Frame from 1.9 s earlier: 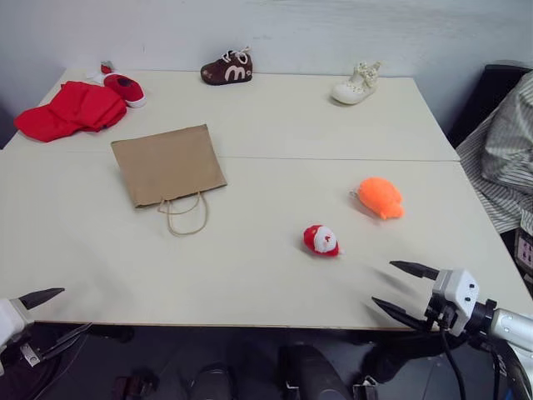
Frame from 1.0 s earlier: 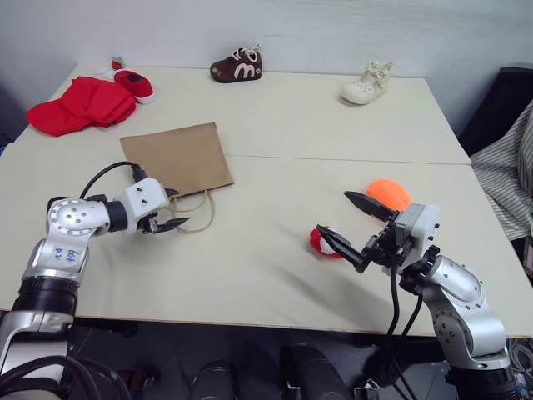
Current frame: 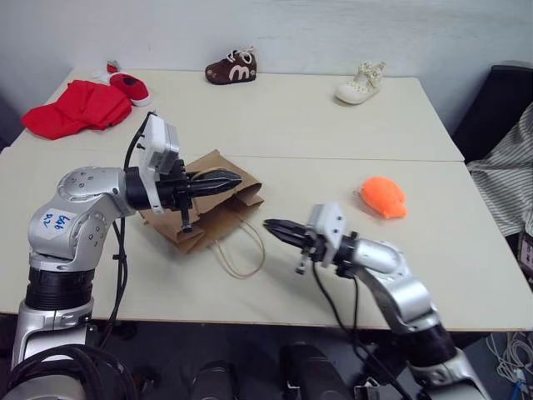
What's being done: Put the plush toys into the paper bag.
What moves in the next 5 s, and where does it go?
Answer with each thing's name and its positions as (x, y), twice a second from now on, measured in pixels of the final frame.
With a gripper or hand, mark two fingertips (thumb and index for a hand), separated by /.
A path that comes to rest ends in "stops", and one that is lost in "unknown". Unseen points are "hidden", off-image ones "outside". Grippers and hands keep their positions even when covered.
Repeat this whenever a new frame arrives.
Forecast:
brown paper bag: (202, 204) (204, 208) (206, 211) (213, 213) (217, 212) (216, 213) (212, 213) (217, 209) (221, 212) (227, 217) (229, 217)
orange plush toy: (384, 197) (383, 196) (382, 196) (381, 196) (387, 197) (378, 193) (348, 188) (239, 202) (231, 218) (237, 225) (239, 225)
Santa plush toy: hidden hidden (323, 239) (322, 239) (326, 240) (323, 238) (320, 238) (323, 238) (323, 237) (334, 246) (337, 244)
left gripper: (241, 176)/(242, 180) (233, 148)/(234, 152) (226, 120)/(226, 123) (243, 136)/(244, 139) (248, 141)/(249, 144) (254, 146)/(255, 149) (256, 147)/(257, 150) (270, 133)/(271, 138) (272, 134)/(273, 138) (266, 146)/(267, 149) (266, 146)/(266, 150)
right gripper: (264, 221)/(263, 225) (249, 224)/(248, 228) (234, 227)/(233, 231) (275, 220)/(264, 236) (412, 214)/(379, 237) (388, 190)/(365, 208) (340, 188)/(333, 196) (242, 200)/(237, 210) (227, 200)/(227, 227) (332, 185)/(322, 224) (337, 204)/(329, 235)

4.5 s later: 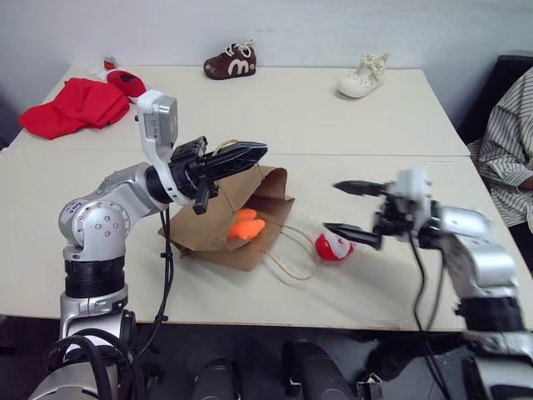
brown paper bag: (227, 217) (229, 217) (230, 217) (223, 219) (225, 215) (223, 216) (221, 218) (229, 211) (247, 196) (275, 189) (270, 192)
Santa plush toy: (334, 246) (337, 244) (340, 243) (317, 221) (253, 206) (254, 210) (255, 210) (261, 201) (264, 184) (280, 174) (274, 179)
left gripper: (266, 146)/(267, 149) (266, 146)/(266, 150) (265, 147)/(265, 150) (265, 146)/(266, 149) (273, 146)/(274, 149) (272, 147)/(273, 151) (272, 146)/(272, 150) (270, 143)/(270, 147) (248, 134)/(249, 137) (224, 135)/(227, 144) (205, 153)/(213, 174)
right gripper: (332, 185)/(322, 224) (337, 204)/(329, 235) (342, 223)/(336, 245) (320, 215)/(314, 233) (247, 198)/(241, 214) (257, 198)/(252, 227) (274, 228)/(268, 244) (293, 217)/(291, 223) (303, 159)/(303, 163) (314, 143)/(312, 148) (330, 177)/(327, 186)

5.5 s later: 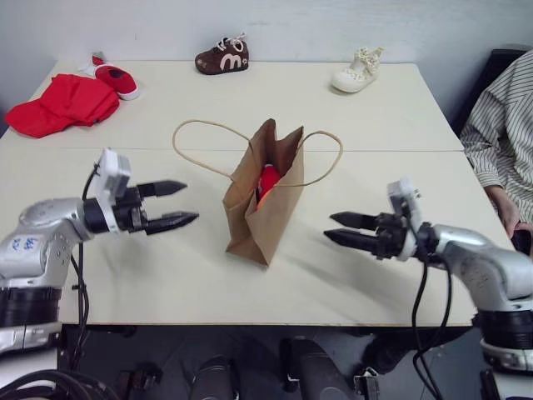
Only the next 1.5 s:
left gripper: (187, 185)/(199, 215) (211, 190)/(220, 210) (234, 195)/(241, 205) (250, 199)/(254, 202)
right gripper: (329, 217)/(323, 233) (311, 225)/(307, 237) (293, 234)/(290, 241) (294, 241)/(294, 244)
human hand: (518, 219)/(511, 238) (522, 222)/(514, 241) (526, 225)/(518, 244) (530, 227)/(521, 247)

